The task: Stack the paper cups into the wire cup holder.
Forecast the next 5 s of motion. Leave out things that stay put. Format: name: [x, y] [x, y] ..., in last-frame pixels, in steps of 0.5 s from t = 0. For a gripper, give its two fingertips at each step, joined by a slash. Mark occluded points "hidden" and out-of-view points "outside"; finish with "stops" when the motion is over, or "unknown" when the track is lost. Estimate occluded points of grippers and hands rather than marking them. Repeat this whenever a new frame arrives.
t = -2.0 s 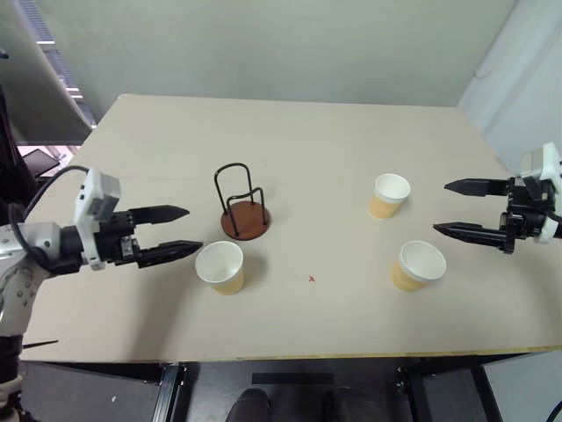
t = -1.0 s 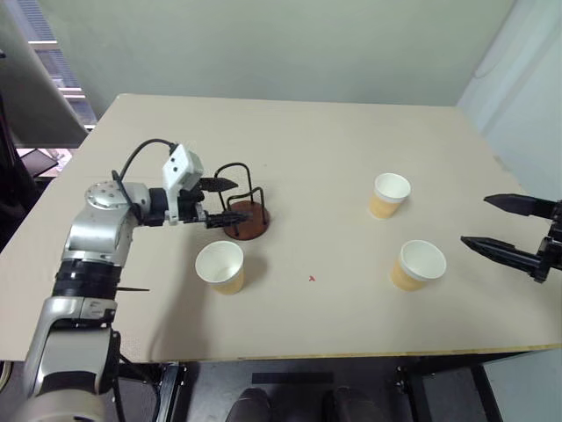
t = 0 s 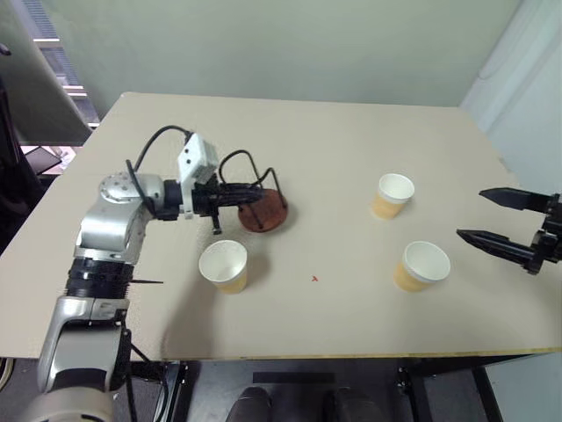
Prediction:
black wire cup holder with wooden base: [256, 195] [309, 243] [314, 269] [315, 271] [312, 269] stops
yellow and white paper cup: [420, 266] [420, 266] [420, 266] [420, 266] [420, 266] [420, 266] [419, 264] [418, 263] [383, 235] [335, 210] [317, 247]
left gripper: [263, 190]/[264, 194] [316, 246]/[315, 251] [322, 274]/[320, 279] [326, 278]/[323, 287] [323, 261]/[316, 290] [314, 245]/[302, 295] [271, 238]/[268, 287] [228, 231]/[234, 280] [215, 228]/[224, 276] [209, 229]/[220, 275] [206, 234]/[220, 279]
right gripper: [479, 193]/[456, 231] [446, 207]/[432, 248] [416, 235]/[411, 285] [416, 232]/[409, 282] [416, 234]/[409, 283] [411, 237]/[406, 286] [417, 251]/[409, 283] [423, 265]/[412, 281] [394, 239]/[380, 256] [351, 207]/[338, 232] [330, 212]/[339, 257]

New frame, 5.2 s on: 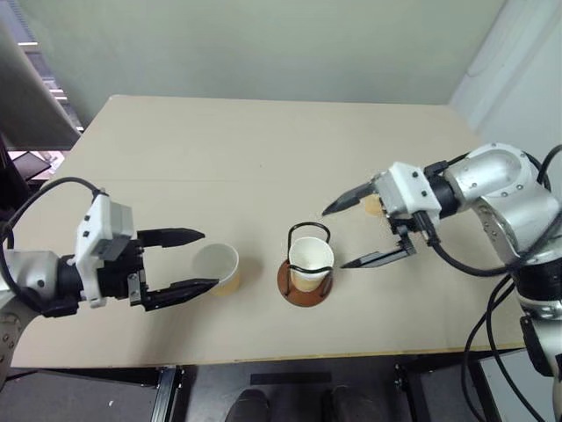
yellow and white paper cup: [390, 195] [390, 195] [390, 195] [373, 183] [341, 184] [323, 221] [318, 235] [311, 249] [307, 258] stops
yellow and white paper cup: [220, 267] [220, 267] [220, 267] [220, 267] [220, 267] [220, 267] [220, 267] [220, 267] [218, 268] [210, 269] [241, 228]
left gripper: [205, 236]/[220, 280] [203, 235]/[218, 280] [201, 234]/[218, 280] [199, 234]/[216, 280] [196, 232]/[213, 278] [199, 237]/[217, 281] [203, 231]/[219, 274] [209, 222]/[221, 263] [217, 224]/[223, 258] [229, 243]/[227, 263] [255, 201]/[259, 216]
right gripper: [321, 215]/[340, 267] [372, 180]/[373, 218] [382, 192]/[379, 218] [377, 186]/[370, 197] [359, 182]/[348, 200] [339, 220]/[330, 238] [354, 205]/[352, 235] [378, 177]/[385, 225] [395, 164]/[403, 223] [401, 172]/[400, 231] [405, 180]/[400, 236]

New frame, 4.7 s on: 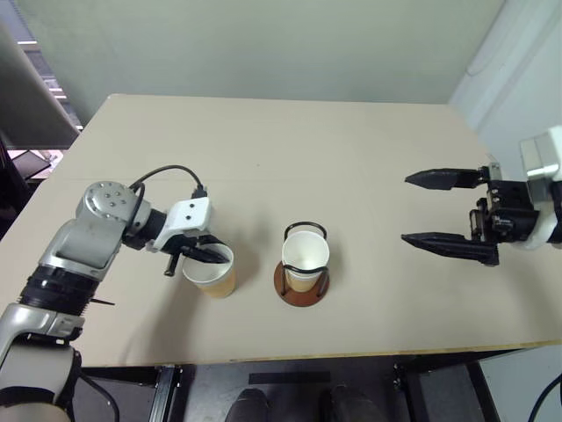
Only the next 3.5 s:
yellow and white paper cup: [210, 269] [263, 201] [296, 214] [305, 238] [314, 250] stops
left gripper: [228, 248]/[230, 261] [273, 170]/[279, 186] [311, 184]/[316, 201] [325, 216]/[327, 230] [341, 218]/[322, 250] [318, 193]/[301, 238] [208, 215]/[212, 252] [197, 213]/[208, 245]
right gripper: [404, 180]/[400, 236] [406, 180]/[400, 236] [419, 187]/[414, 248] [436, 197]/[426, 262] [440, 197]/[429, 263] [430, 198]/[423, 257] [437, 202]/[431, 247] [430, 202]/[423, 245]

